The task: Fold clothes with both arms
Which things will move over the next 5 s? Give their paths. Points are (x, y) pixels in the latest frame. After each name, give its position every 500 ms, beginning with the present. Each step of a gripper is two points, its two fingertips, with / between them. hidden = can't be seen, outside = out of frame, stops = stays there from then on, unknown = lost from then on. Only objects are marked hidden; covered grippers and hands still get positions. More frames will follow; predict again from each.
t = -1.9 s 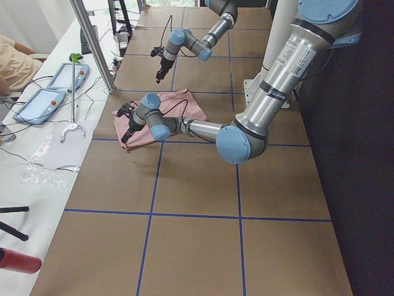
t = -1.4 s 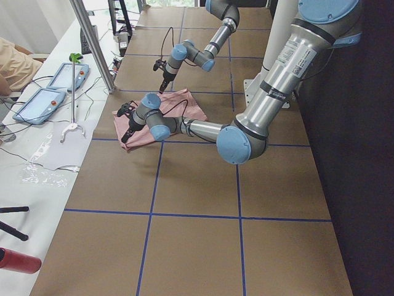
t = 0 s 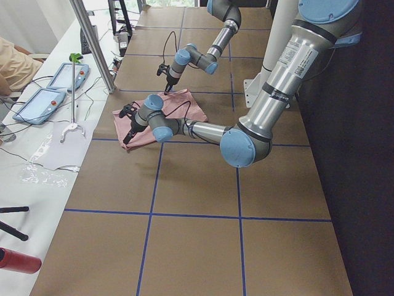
pink shirt: (158, 118) (167, 110) (176, 101) (184, 95) stops
robot's left gripper: (126, 143)/(134, 133) (126, 143)/(134, 132) (126, 141)/(135, 131) (126, 140)/(135, 130) (129, 137)/(138, 126) (161, 127)/(166, 114) (202, 115)/(203, 102) (223, 112)/(221, 102) (223, 113)/(222, 105) stops
robot's right gripper: (166, 95)/(167, 94) (167, 93)/(168, 93) (184, 80)/(184, 80) (202, 77)/(202, 77) (205, 75)/(206, 72) (211, 66)/(211, 61) stops

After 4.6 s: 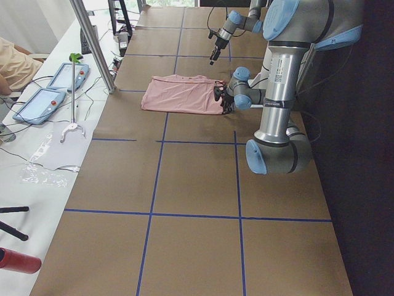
robot's right gripper: (211, 65)/(211, 60) (211, 65)/(211, 60) (211, 65)/(211, 60) (211, 65)/(211, 60) (211, 65)/(211, 60) (211, 65)/(211, 60) (211, 65)/(211, 60) (211, 65)/(211, 61) (211, 72)/(215, 67) (214, 80)/(218, 74) (215, 84)/(219, 78)

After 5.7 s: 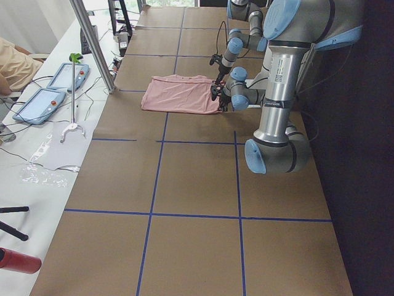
pink shirt: (183, 95) (183, 95) (183, 95) (183, 95) (183, 95) (184, 94) (188, 92) (192, 90) (201, 90) (201, 91) (198, 93)
robot's left gripper: (219, 110)/(219, 110) (219, 110)/(219, 110) (219, 110)/(219, 110) (219, 110)/(219, 110) (219, 110)/(219, 110) (219, 110)/(219, 110) (220, 106)/(220, 106) (227, 89)/(227, 89) (235, 76)/(235, 76) (222, 78)/(222, 78) (207, 82)/(207, 82)
robot's right gripper: (216, 87)/(220, 81) (218, 88)/(221, 82) (218, 89)/(221, 83) (218, 88)/(221, 84) (218, 88)/(220, 84) (218, 86)/(218, 86) (218, 83)/(218, 82) (223, 66)/(223, 66) (229, 55)/(229, 55) (220, 57)/(220, 57) (204, 63)/(204, 62)

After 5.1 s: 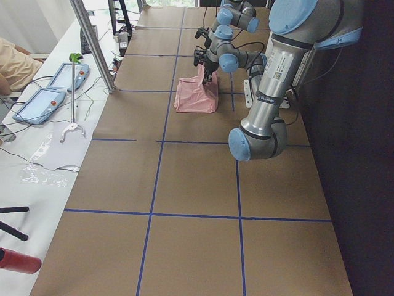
robot's left gripper: (204, 84)/(204, 83) (193, 92)/(193, 91) (184, 97)/(184, 97) (164, 109)/(167, 103) (163, 109)/(168, 97) (167, 106)/(174, 95) (157, 117)/(167, 106) (156, 156)/(163, 141) (163, 202)/(167, 182) (170, 213)/(175, 191) (168, 212)/(175, 190)
robot's right gripper: (201, 64)/(201, 64) (193, 71)/(193, 71) (185, 76)/(186, 76) (172, 78)/(174, 72) (171, 73)/(173, 64) (176, 53)/(177, 45) (185, 27)/(183, 21) (194, 17)/(194, 11) (198, 9)/(199, 3) (201, 3)/outside (202, 3)/outside

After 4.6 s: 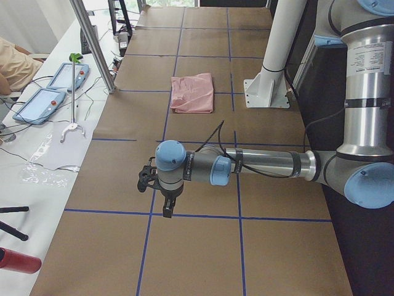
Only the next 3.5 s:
robot's left gripper: (170, 213)/(175, 191) (168, 212)/(175, 190) (169, 213)/(175, 191) (172, 215)/(178, 193) (173, 216)/(179, 194) (175, 217)/(180, 195) stops

